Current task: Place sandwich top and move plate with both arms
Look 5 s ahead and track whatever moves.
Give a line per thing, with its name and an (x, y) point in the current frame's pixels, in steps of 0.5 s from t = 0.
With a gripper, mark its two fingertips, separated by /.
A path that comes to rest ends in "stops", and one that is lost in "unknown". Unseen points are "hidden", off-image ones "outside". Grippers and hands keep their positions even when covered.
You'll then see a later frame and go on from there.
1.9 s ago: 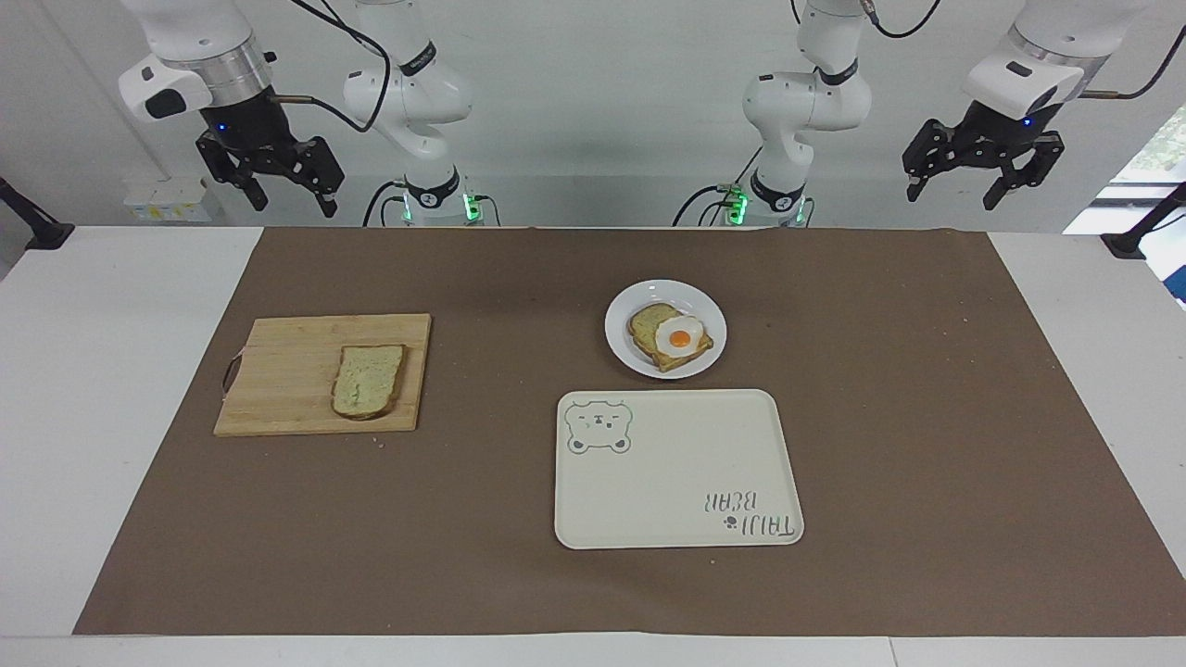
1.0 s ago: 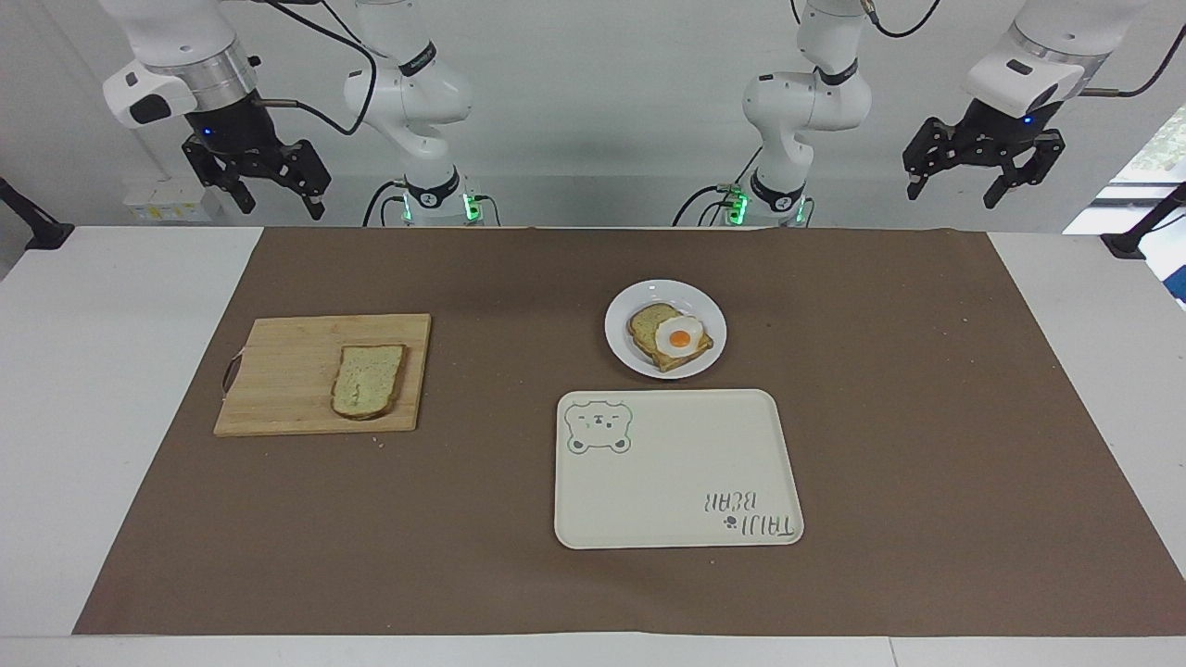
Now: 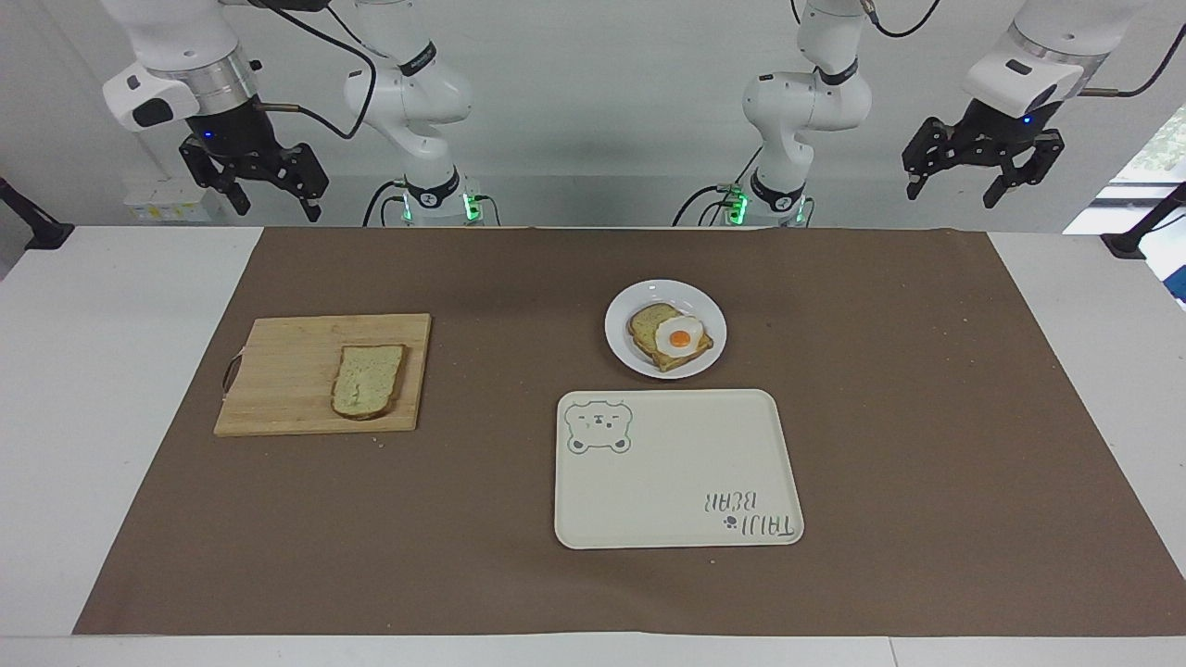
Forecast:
robot's right gripper: (247, 210)/(313, 217) (245, 210)/(311, 217) (255, 231)/(321, 237) (272, 271)/(334, 276) (294, 327)/(353, 327) (299, 369)/(354, 365) (313, 382)/(363, 376) (323, 386)/(368, 381) (340, 387)/(356, 385) (344, 387)/(351, 386) (329, 371)/(332, 370)

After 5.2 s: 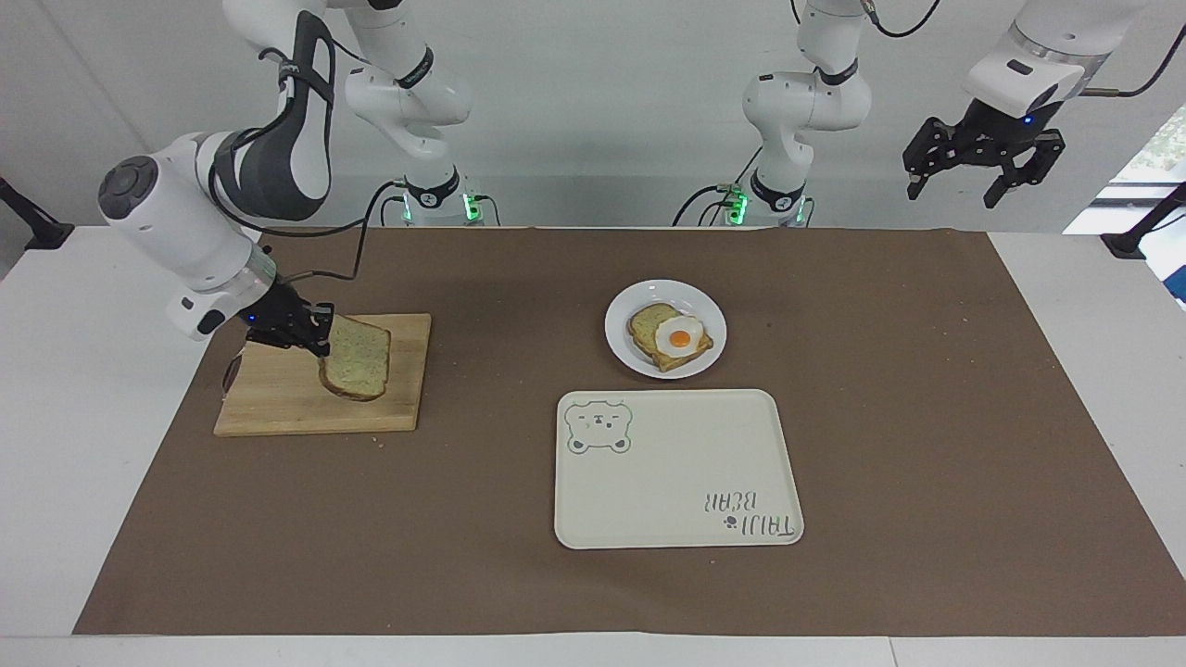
bread slice: (354, 358) (365, 337) (447, 327) (546, 312) (619, 309) (687, 309) (685, 323) (677, 330) stops
robot's right gripper: (322, 352)/(326, 352) (331, 328)/(334, 327) (420, 320)/(423, 319) (520, 302)/(523, 301) (625, 290)/(628, 289) (676, 298)/(679, 297) (654, 325)/(657, 324) (648, 331)/(651, 330) (649, 332)/(651, 331) (621, 345)/(657, 335) (544, 360)/(596, 350)

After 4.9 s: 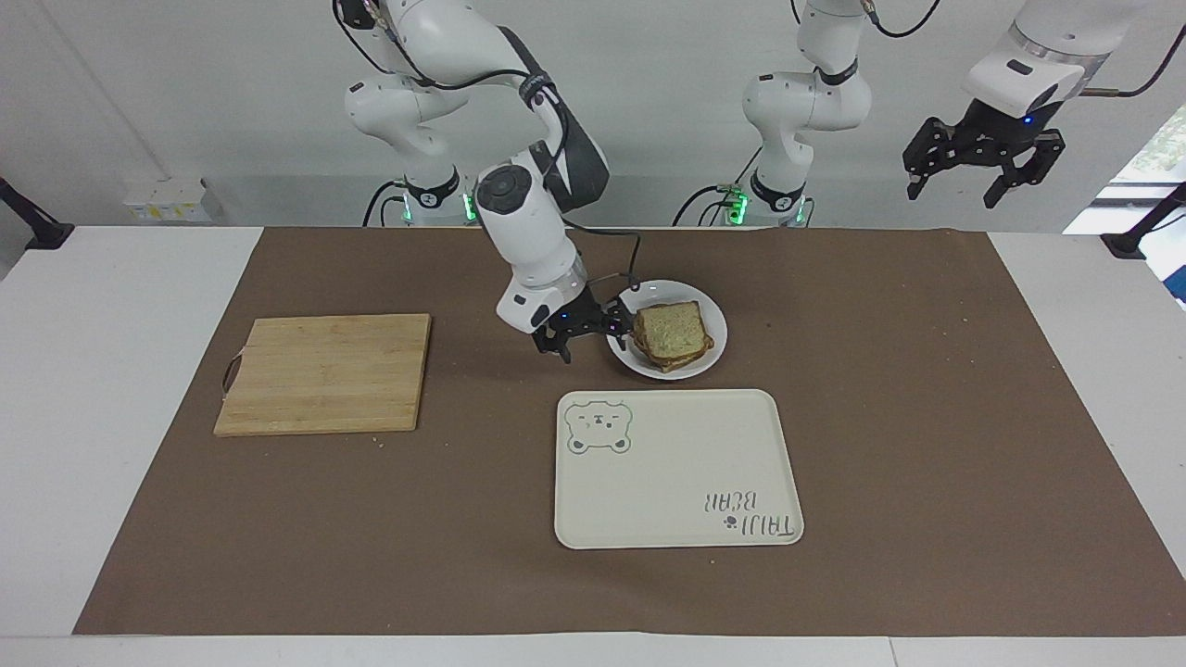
robot's left gripper: (916, 194)/(987, 200) (913, 195)/(983, 201) (863, 219)/(918, 234) (782, 279)/(821, 294) (739, 289)/(767, 310) (725, 301)/(746, 323) (718, 311)/(733, 333) (714, 316)/(724, 332) (712, 320)/(715, 324) stops
robot's right gripper: (569, 360)/(620, 348) (466, 357)/(523, 351) (383, 333)/(443, 334) (312, 301)/(370, 310) (290, 275)/(349, 284) (260, 221)/(321, 228) (245, 214)/(309, 220) (256, 220)/(324, 224) stops

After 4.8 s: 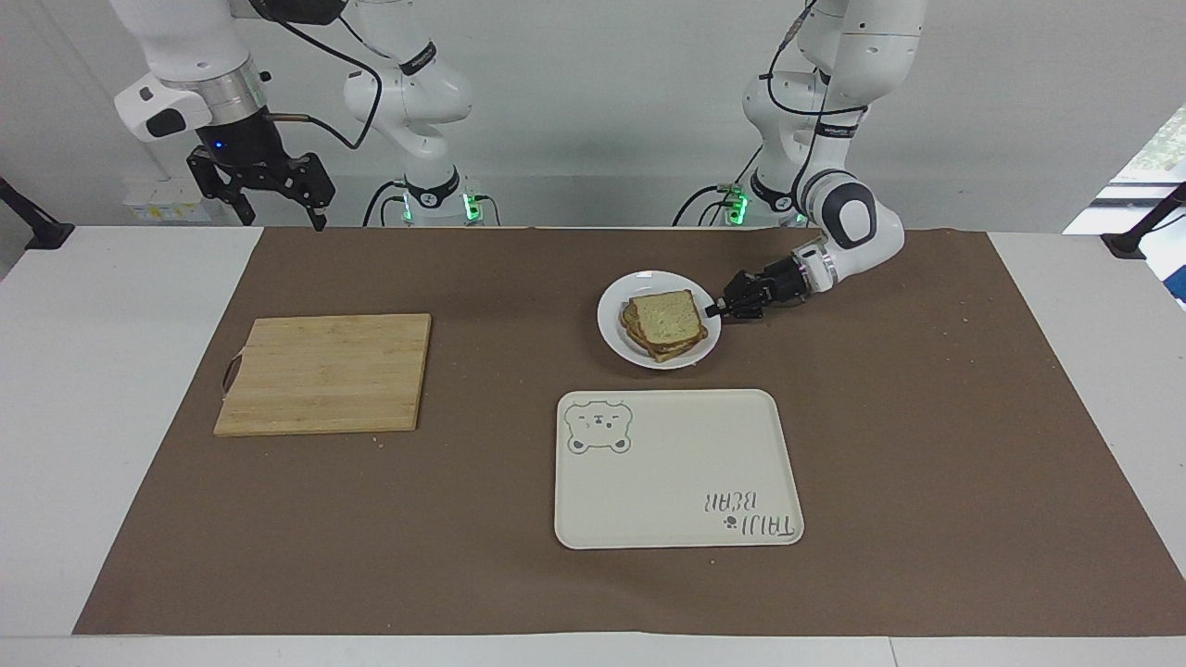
bread slice: (667, 319) (684, 345) (708, 410) (701, 445) (697, 472) stops
white plate with egg toast: (660, 321) (675, 346) (695, 408) (689, 444) (686, 471) stops
robot's left gripper: (708, 316)/(709, 317) (728, 342)/(728, 343) (750, 400)/(751, 401) (747, 442)/(748, 443) (742, 443)/(748, 448) (783, 431)/(811, 447) (849, 377)/(900, 396) (939, 273)/(1008, 289) (945, 209)/(1015, 224) (948, 192)/(1016, 200) (953, 188)/(1021, 195)

